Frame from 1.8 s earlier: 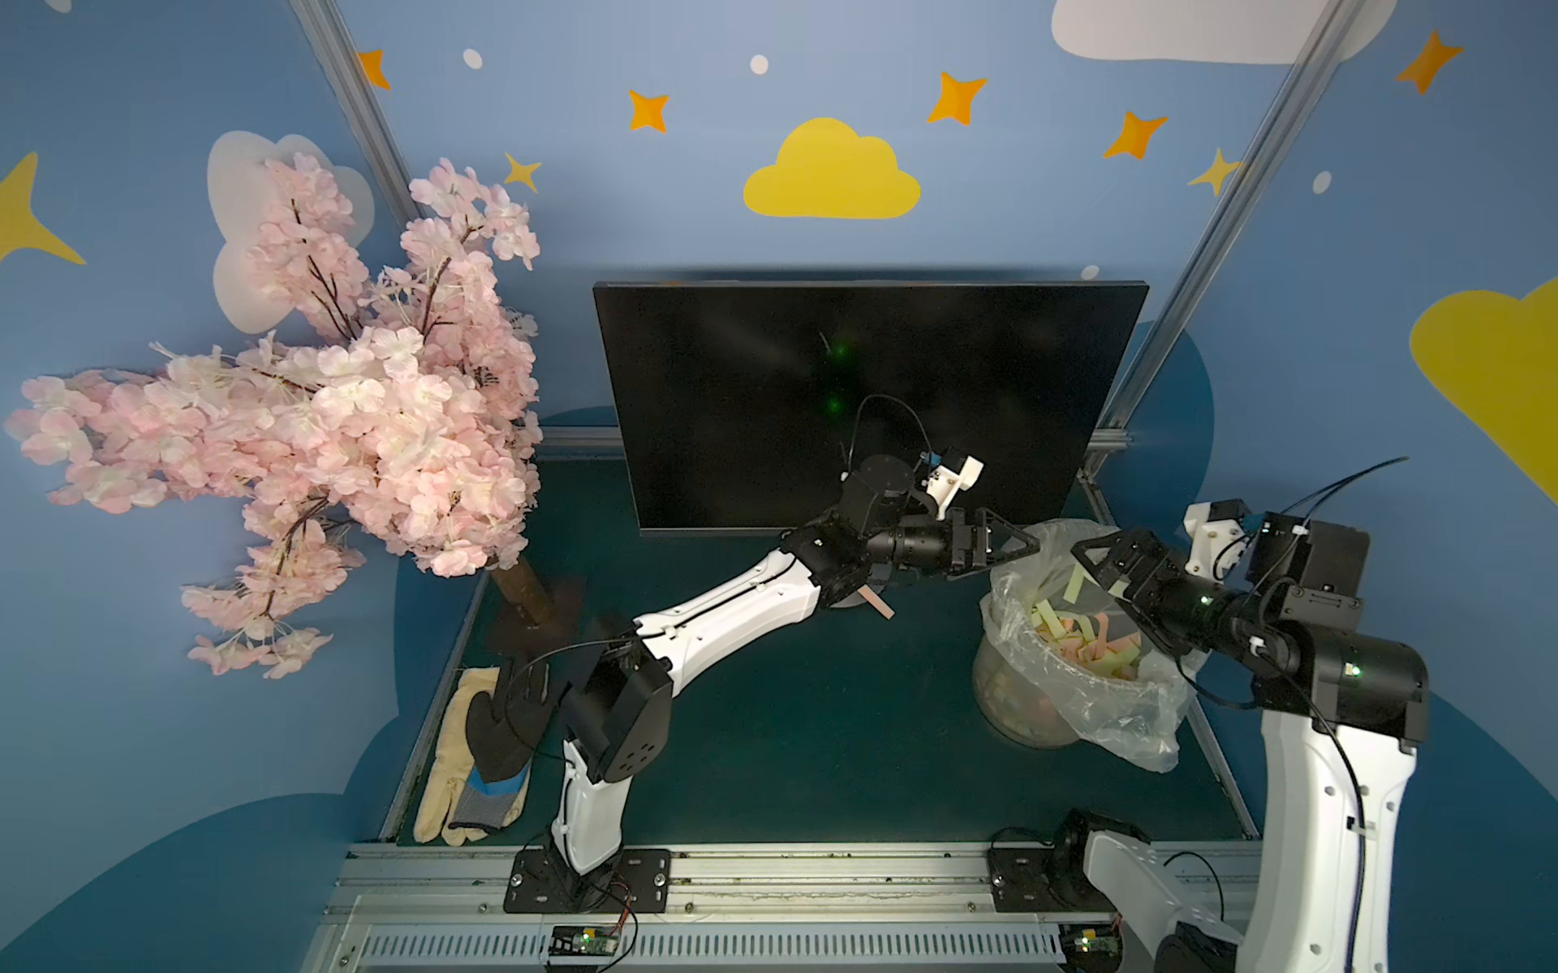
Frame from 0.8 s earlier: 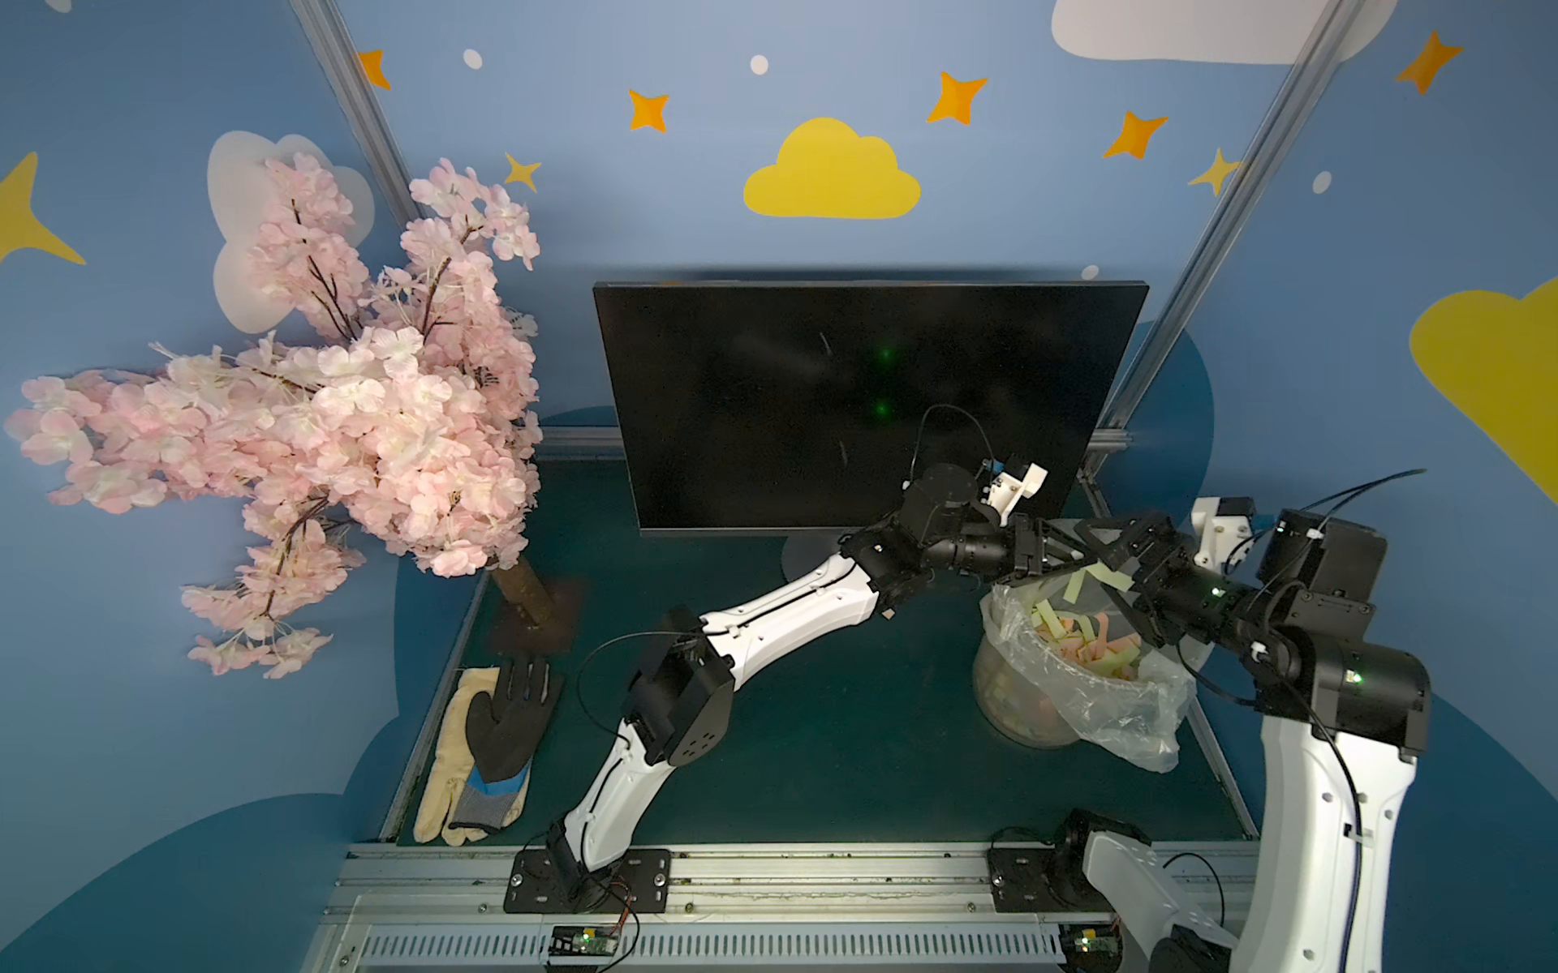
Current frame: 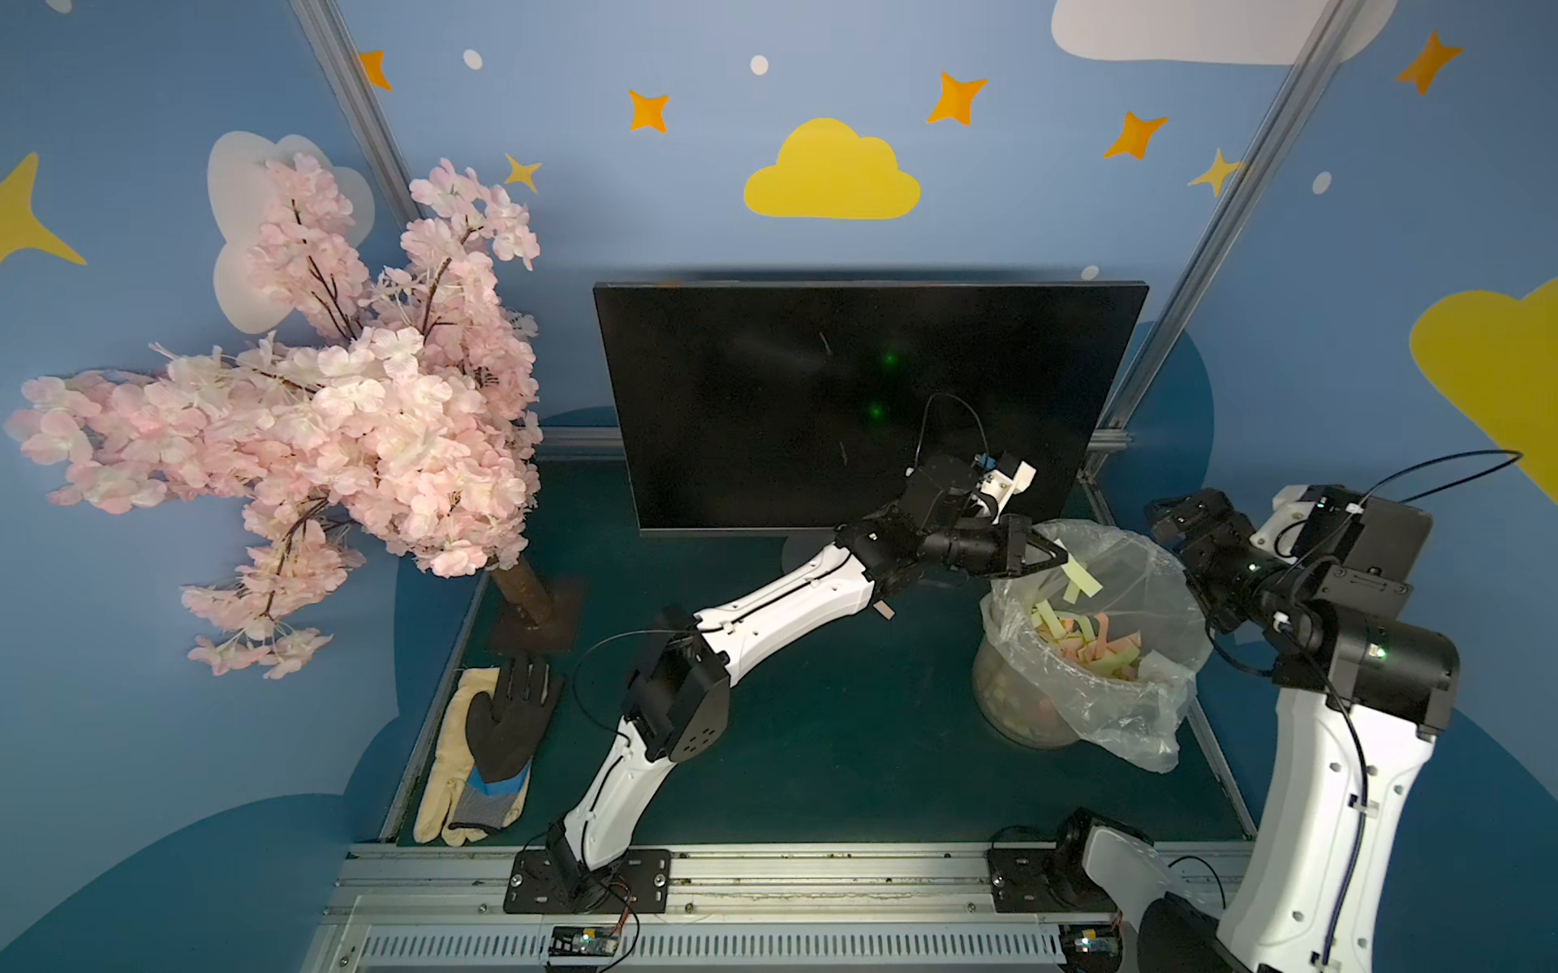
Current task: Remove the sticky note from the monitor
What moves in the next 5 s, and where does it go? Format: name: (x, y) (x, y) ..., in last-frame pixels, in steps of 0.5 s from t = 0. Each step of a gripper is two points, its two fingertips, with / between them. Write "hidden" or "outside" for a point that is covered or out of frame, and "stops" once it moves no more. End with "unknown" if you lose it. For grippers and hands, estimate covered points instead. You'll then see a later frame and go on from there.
green sticky note: (1081, 577) hidden hidden (1069, 635) stops
left gripper: (1069, 555)/(1066, 562) (1105, 587)/(1101, 598) (1111, 568)/(1107, 581) (1108, 536)/(1106, 550) (1116, 542)/(1113, 555) (1105, 566)/(1098, 577) (1046, 579)/(1039, 590) (967, 587)/(961, 602) (900, 595)/(894, 613) stops
right gripper: (1147, 508)/(1156, 530) (1165, 496)/(1170, 516) (1131, 524)/(1138, 545) (1085, 561)/(1094, 585) (1069, 577)/(1082, 605) (1073, 578)/(1084, 607) (1074, 573)/(1084, 601) (1074, 564)/(1085, 593) (1074, 555)/(1087, 585) (1075, 547)/(1090, 583) (1074, 542)/(1088, 581)

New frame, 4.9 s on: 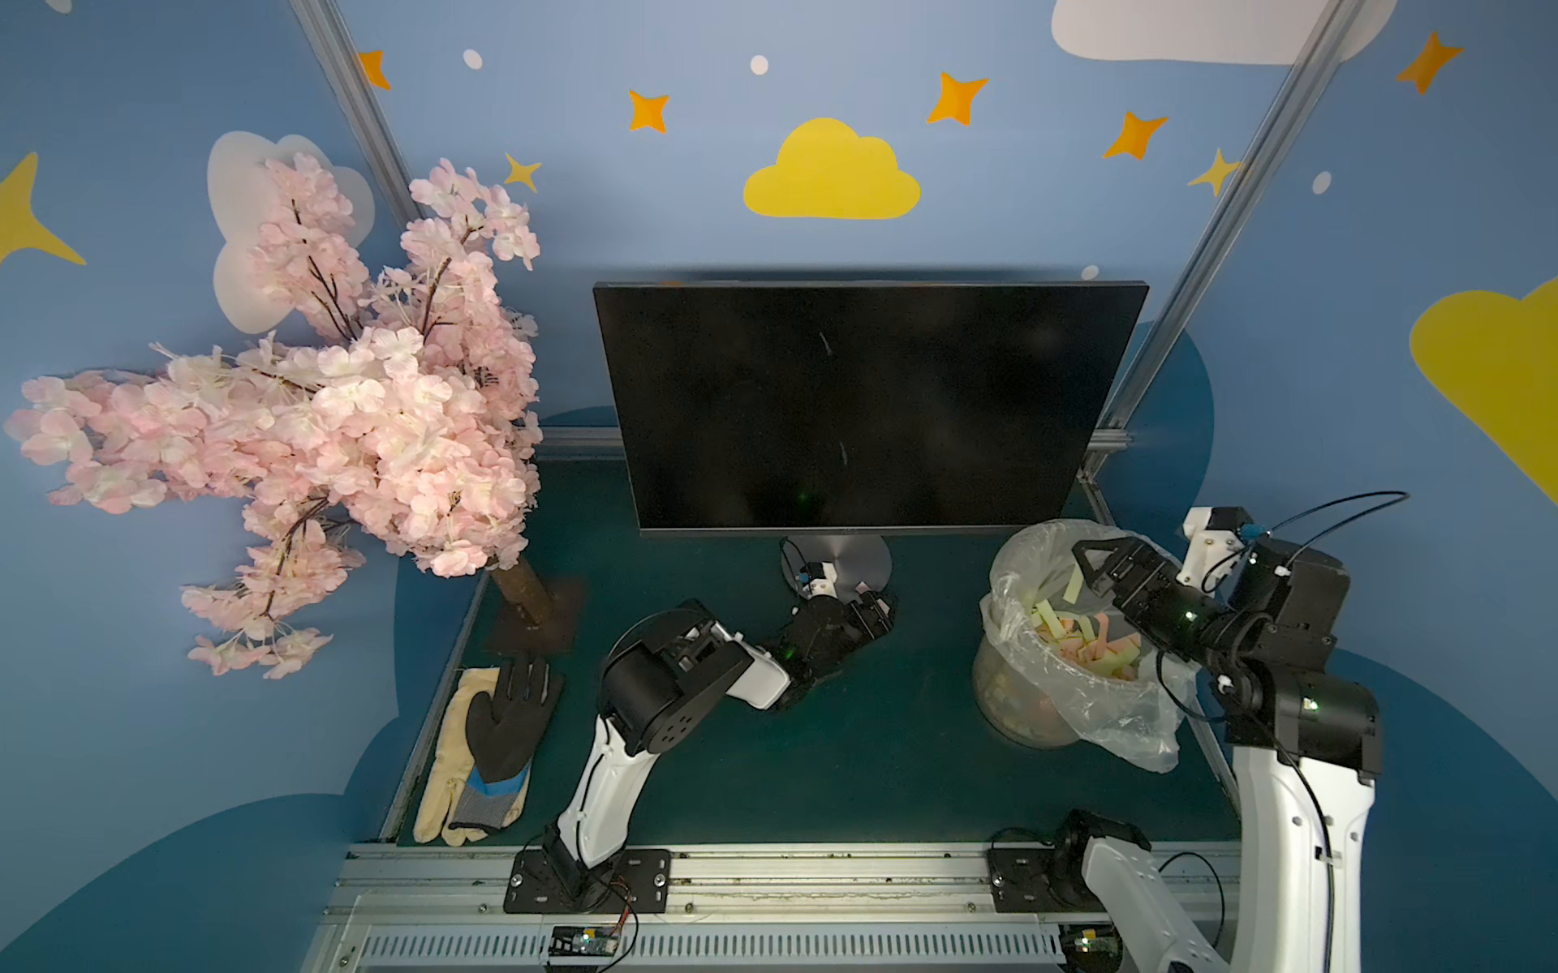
pink sticky note: (874, 601) (878, 600) (883, 599) (891, 596) (887, 603) (915, 603) (987, 570) (1044, 579) (1081, 628) (1089, 642) (1085, 643)
left gripper: (893, 596)/(886, 615) (893, 597)/(890, 613) (892, 598)/(893, 610) (891, 596)/(896, 606) (886, 601)/(889, 609) (913, 599)/(915, 606) (985, 567)/(986, 574) (1048, 568)/(1047, 576) (1096, 601)/(1091, 611) (1101, 589)/(1096, 600) (1057, 547)/(1053, 557)
right gripper: (1074, 542)/(1088, 581) (1075, 540)/(1090, 580) (1077, 537)/(1092, 580) (1078, 535)/(1093, 579) (1080, 535)/(1095, 581) (1081, 497)/(1104, 557) (1106, 478)/(1120, 525) (1150, 482)/(1153, 512) (1196, 484)/(1196, 507) (1206, 508)/(1208, 525) (1195, 533)/(1201, 549)

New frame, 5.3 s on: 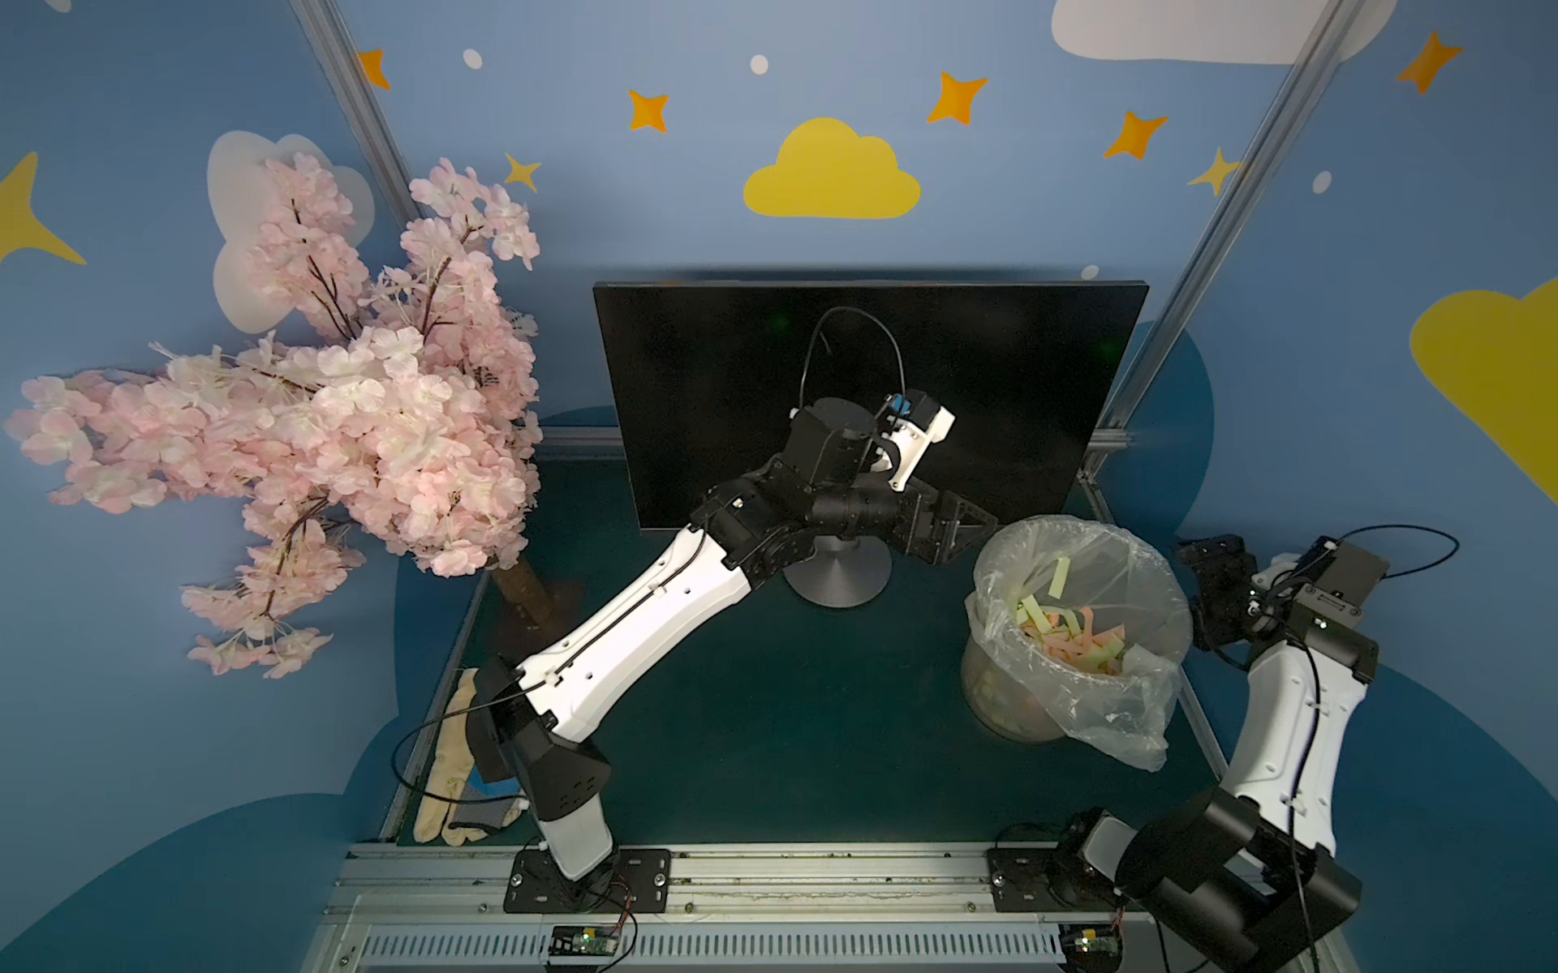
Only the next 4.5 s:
green sticky note: (1054, 628) (1005, 632) (980, 638) (976, 640) (975, 639) (971, 637) (966, 636) (964, 636) (956, 633) (944, 628)
pink sticky note: (1076, 640) (1027, 642) (1000, 648) (996, 649) (995, 649) (993, 647) (986, 645) (982, 647) (974, 644) (964, 635)
bin with plastic liner: (1074, 635) (1029, 639) (1004, 644) (1001, 645) (999, 644) (996, 642) (989, 640) (984, 642) (974, 640) (964, 632)
left gripper: (1001, 521)/(996, 530) (915, 523)/(910, 534) (855, 513)/(851, 525) (768, 537)/(763, 556) (700, 565)/(697, 588) (674, 584)/(674, 603) (681, 605)/(681, 624) stops
right gripper: (1181, 545)/(1188, 562) (1118, 549)/(1127, 568) (1103, 540)/(1113, 559) (1131, 533)/(1140, 550) (1143, 539)/(1148, 554) (1120, 559)/(1115, 576) (1096, 563)/(1094, 582) (1083, 566)/(1083, 586) (1072, 567)/(1071, 587) (1061, 564)/(1059, 584)

